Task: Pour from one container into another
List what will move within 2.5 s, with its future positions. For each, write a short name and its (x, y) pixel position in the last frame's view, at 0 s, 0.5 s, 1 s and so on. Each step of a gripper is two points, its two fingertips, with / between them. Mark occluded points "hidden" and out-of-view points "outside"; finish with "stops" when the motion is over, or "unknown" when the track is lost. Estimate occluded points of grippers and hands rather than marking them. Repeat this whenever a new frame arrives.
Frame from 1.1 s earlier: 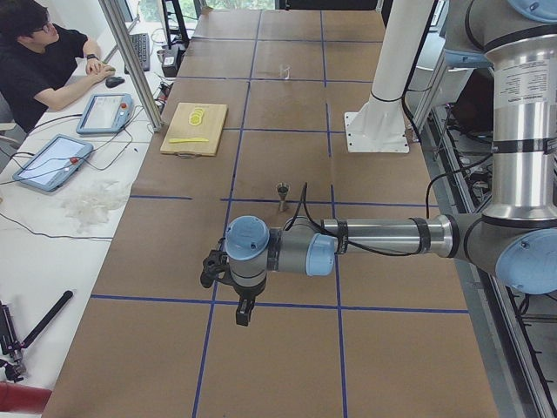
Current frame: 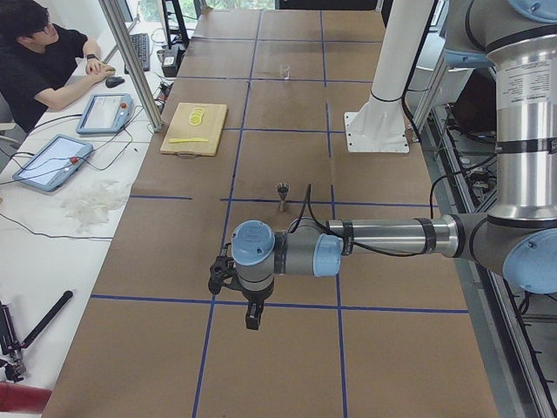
robot's left gripper: (257, 322)/(264, 290) (257, 314)/(263, 282) stops

